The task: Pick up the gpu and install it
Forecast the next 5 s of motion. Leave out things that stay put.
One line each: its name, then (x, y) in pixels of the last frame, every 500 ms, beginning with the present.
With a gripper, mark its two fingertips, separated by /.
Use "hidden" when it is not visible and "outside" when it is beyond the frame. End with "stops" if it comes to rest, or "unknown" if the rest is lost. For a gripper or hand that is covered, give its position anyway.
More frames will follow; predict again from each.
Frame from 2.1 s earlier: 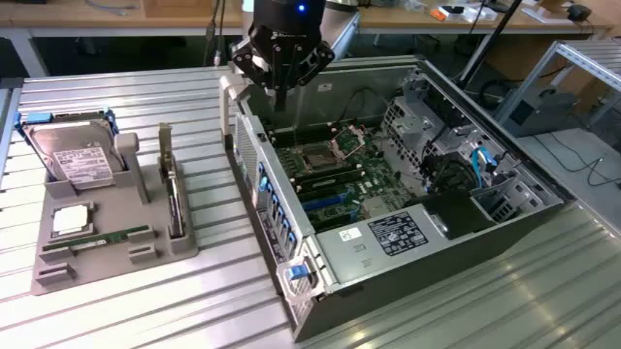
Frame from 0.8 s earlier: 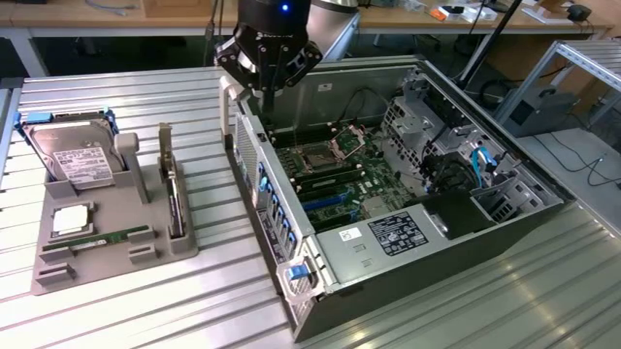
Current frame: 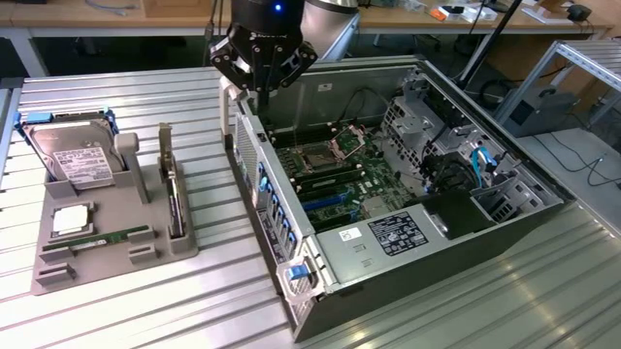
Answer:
gripper: (261, 109)/(260, 109) (259, 109)/(259, 109) (257, 109)/(257, 109) (255, 109)/(255, 109) (253, 110)/(252, 110) (251, 110)/(250, 110) (248, 110)/(247, 110) (246, 111)/(245, 111) (241, 111)/(241, 111) (236, 112)/(236, 112) (232, 112)/(232, 112)

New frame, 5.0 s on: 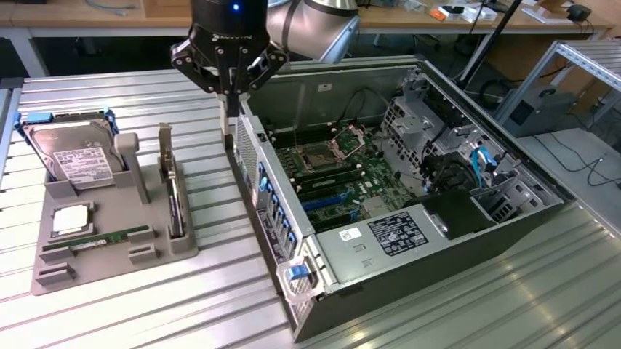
gripper: (232, 112)/(232, 112) (227, 113)/(226, 113) (222, 113)/(222, 113) (219, 114)/(218, 114) (215, 114)/(214, 114) (212, 114)/(212, 115) (208, 115)/(207, 115) (204, 115)/(203, 116) (201, 116)/(200, 116) (197, 116)/(196, 116) (192, 117)/(192, 117)

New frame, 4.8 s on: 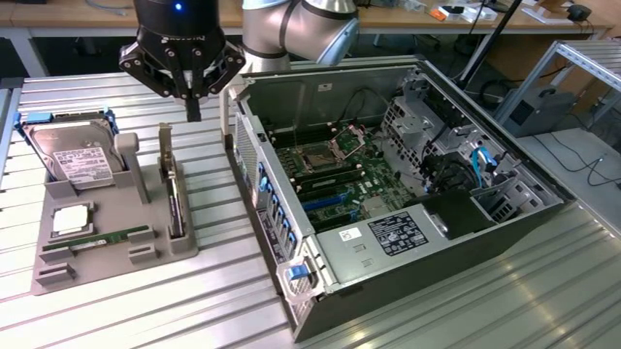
gripper: (194, 117)/(194, 117) (189, 117)/(189, 117) (186, 118)/(185, 118) (182, 118)/(181, 118) (178, 118)/(177, 119) (173, 119)/(173, 119) (170, 119)/(170, 119) (166, 120)/(165, 120) (162, 120)/(162, 120) (159, 121)/(158, 121) (156, 121)/(155, 121)

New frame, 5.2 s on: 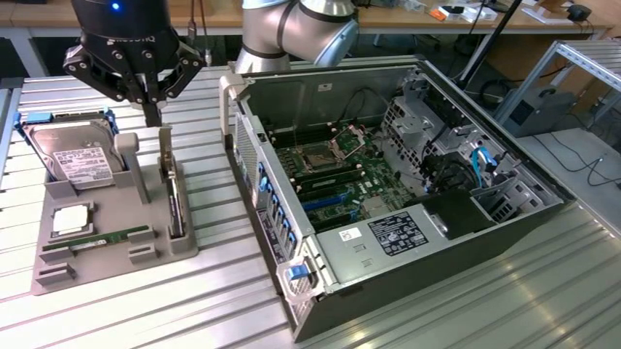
gripper: (155, 121)/(154, 121) (151, 122)/(151, 122) (149, 122)/(149, 122) (146, 122)/(145, 122) (143, 123)/(142, 123) (140, 123)/(139, 123) (137, 123)/(136, 123) (134, 124)/(133, 124) (130, 124)/(130, 124) (125, 125)/(124, 125) (120, 125)/(120, 125)

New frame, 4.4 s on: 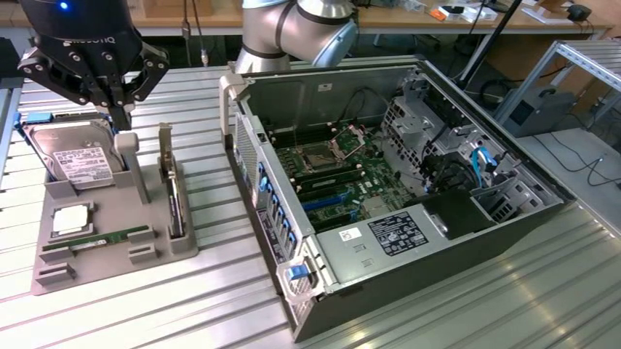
gripper: (126, 125)/(125, 125) (120, 125)/(120, 125) (122, 127)/(122, 127) (124, 128)/(123, 128) (124, 128)/(123, 128) (124, 128)/(123, 128) (131, 127)/(116, 128) (136, 127)/(111, 129) (138, 130)/(113, 133) (139, 133)/(115, 135) (141, 136)/(117, 138)

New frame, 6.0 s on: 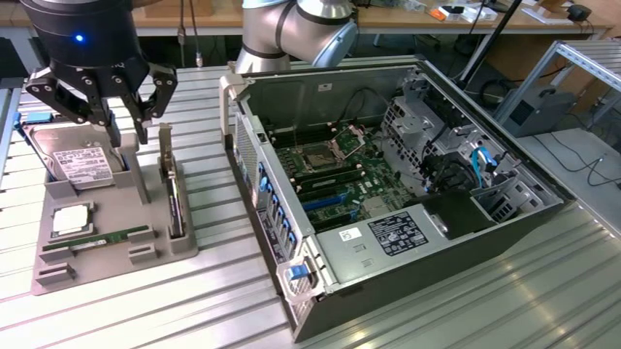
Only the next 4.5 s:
gripper: (142, 139)/(119, 141) (143, 140)/(119, 142) (143, 142)/(120, 144) (144, 144)/(121, 147) (144, 146)/(121, 148) (145, 148)/(122, 150) (146, 150)/(123, 152) stops

